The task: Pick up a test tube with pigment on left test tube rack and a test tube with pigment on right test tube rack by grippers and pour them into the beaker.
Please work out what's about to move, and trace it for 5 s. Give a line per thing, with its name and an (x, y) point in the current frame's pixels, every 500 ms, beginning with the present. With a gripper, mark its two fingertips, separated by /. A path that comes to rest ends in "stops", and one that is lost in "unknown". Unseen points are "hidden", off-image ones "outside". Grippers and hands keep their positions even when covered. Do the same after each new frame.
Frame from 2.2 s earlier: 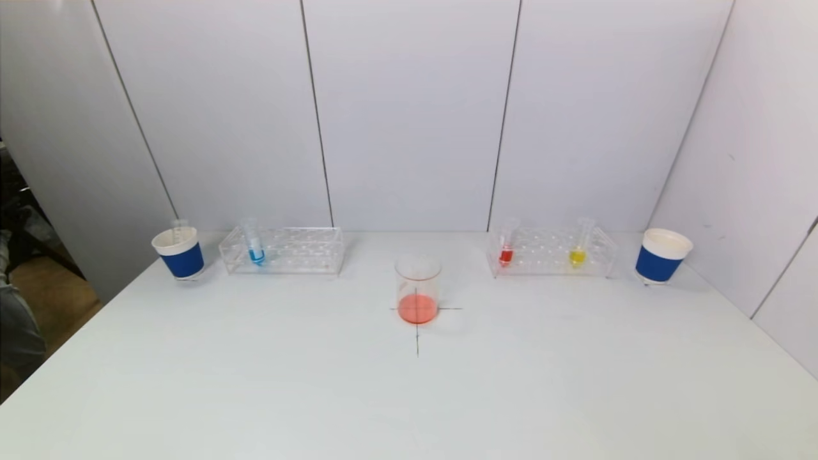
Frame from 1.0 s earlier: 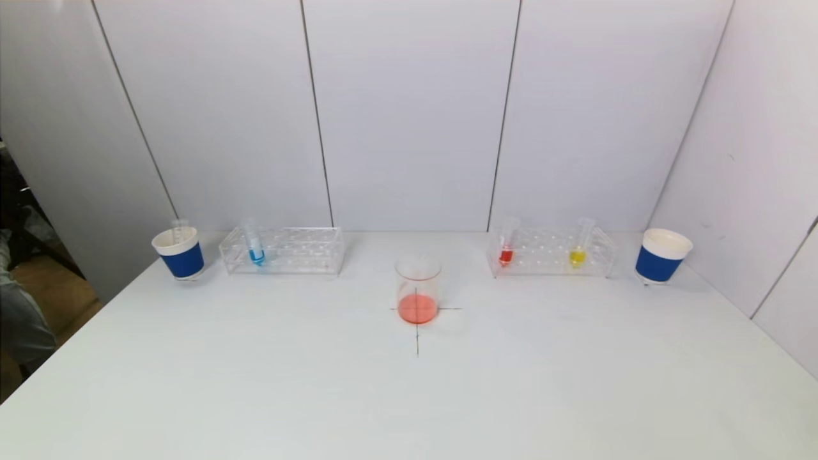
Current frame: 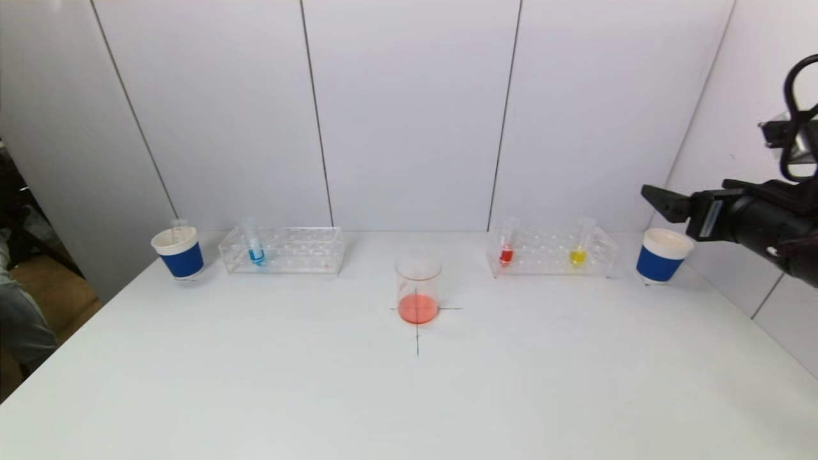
robot's right gripper: (662, 180)/(741, 179) (593, 201)/(654, 202) (570, 216)/(625, 216) (563, 218)/(615, 218) (558, 217)/(608, 218) (559, 213)/(609, 216) (561, 215)/(609, 218) stops

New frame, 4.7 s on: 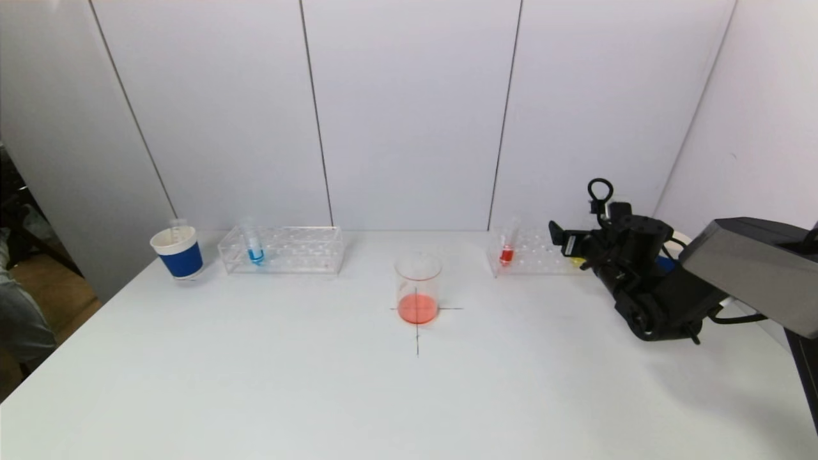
test tube with yellow pigment: (582, 244) (582, 244) (582, 244) (582, 244) (582, 244) (582, 244) (583, 243) (585, 234) (593, 210) (604, 176) (577, 139)
robot's right gripper: (558, 218)/(606, 222) (559, 218)/(607, 222) (561, 217)/(609, 221) (561, 217)/(609, 221) (568, 218)/(602, 222) (578, 220)/(592, 221) (577, 219)/(591, 220) (579, 210)/(594, 211) (589, 185)/(604, 186) (596, 147)/(612, 148) (560, 109)/(575, 105)

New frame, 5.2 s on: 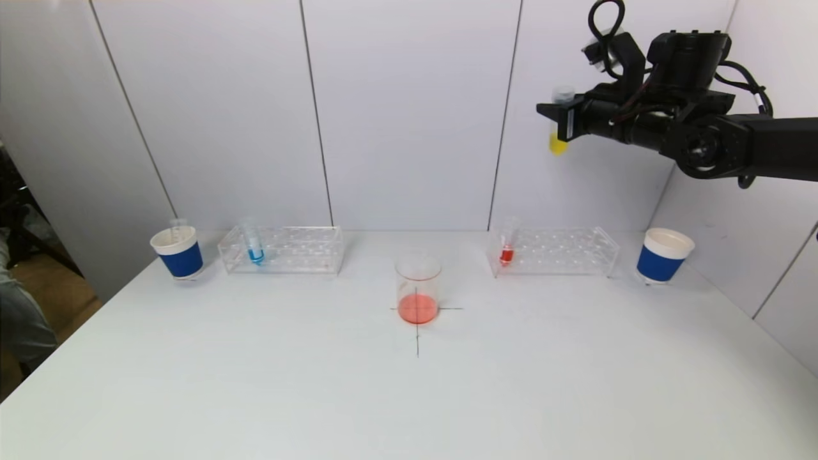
test tube with yellow pigment: (561, 121) (511, 133) (483, 158) (460, 181) (448, 193) (440, 203) (434, 211) (427, 218) stops
robot's right gripper: (542, 98)/(555, 92) (487, 116)/(498, 106) (455, 150)/(461, 136) (436, 176)/(440, 161) (425, 191)/(428, 175) (419, 200)/(421, 184) (414, 208)/(415, 192) (408, 214)/(410, 198) (402, 220)/(404, 205) stops

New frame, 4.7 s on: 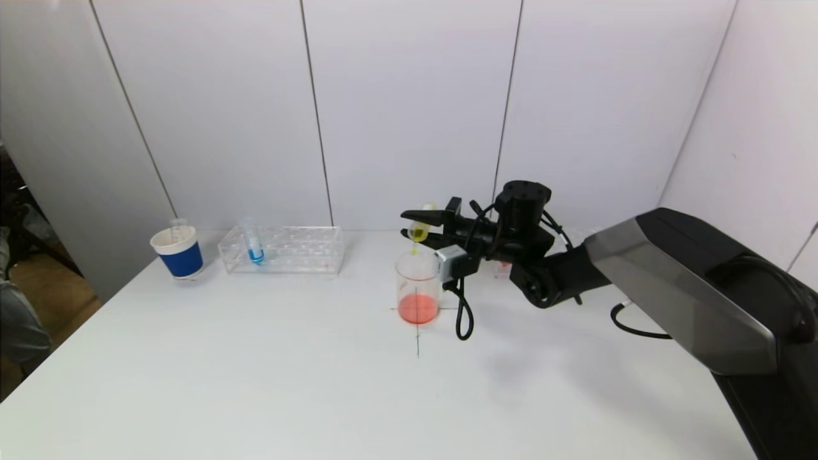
test tube with yellow pigment: (423, 224) (424, 219) (425, 214) (427, 210) (434, 202) (444, 192) (454, 183) (486, 156) (538, 137) (592, 129) (635, 143)
robot's right gripper: (404, 222)/(405, 208) (406, 218)/(407, 204) (406, 214)/(407, 201) (408, 209)/(407, 197) (408, 207)/(408, 194) (409, 205)/(409, 193) (425, 179)/(430, 164) (465, 134)/(477, 123) (523, 109)/(538, 100) (580, 106)/(597, 102) (629, 118)/(647, 116)

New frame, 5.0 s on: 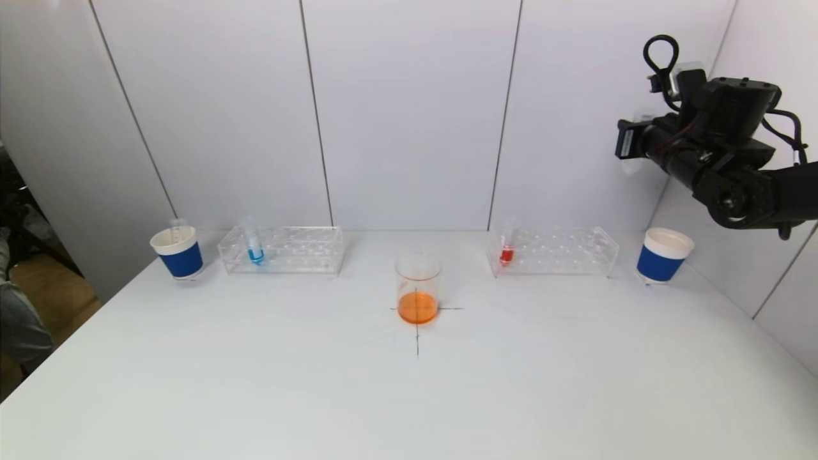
test tube with yellow pigment: (635, 143) (677, 159) (684, 175) (688, 191) (690, 206) (683, 220) (676, 234) (670, 240) (670, 240) (664, 244) (659, 247)
robot's right gripper: (629, 118)/(647, 116) (672, 134)/(691, 135) (685, 151)/(703, 153) (683, 163)/(701, 165) (689, 183)/(706, 186) (684, 197)/(702, 200) (676, 211)/(693, 213) (674, 216)/(690, 219) (674, 216)/(690, 219) (668, 217)/(697, 221) (656, 212)/(714, 221)

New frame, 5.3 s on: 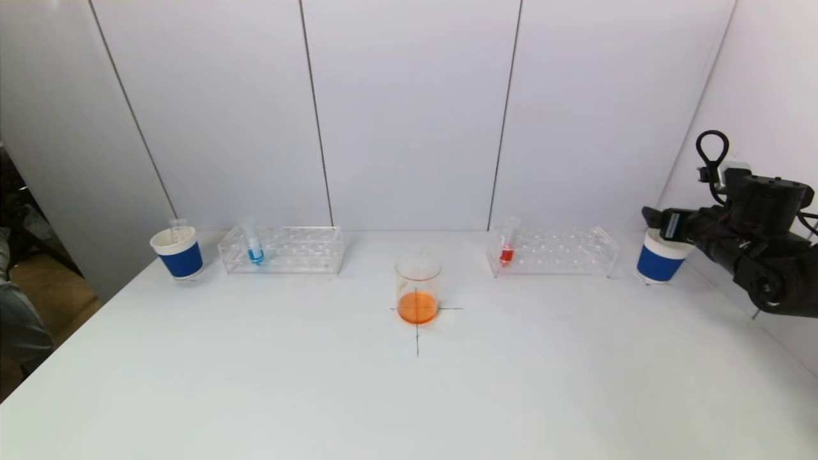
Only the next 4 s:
robot's right gripper: (651, 205)/(712, 212) (628, 224)/(699, 225) (727, 269)/outside outside outside outside outside outside outside

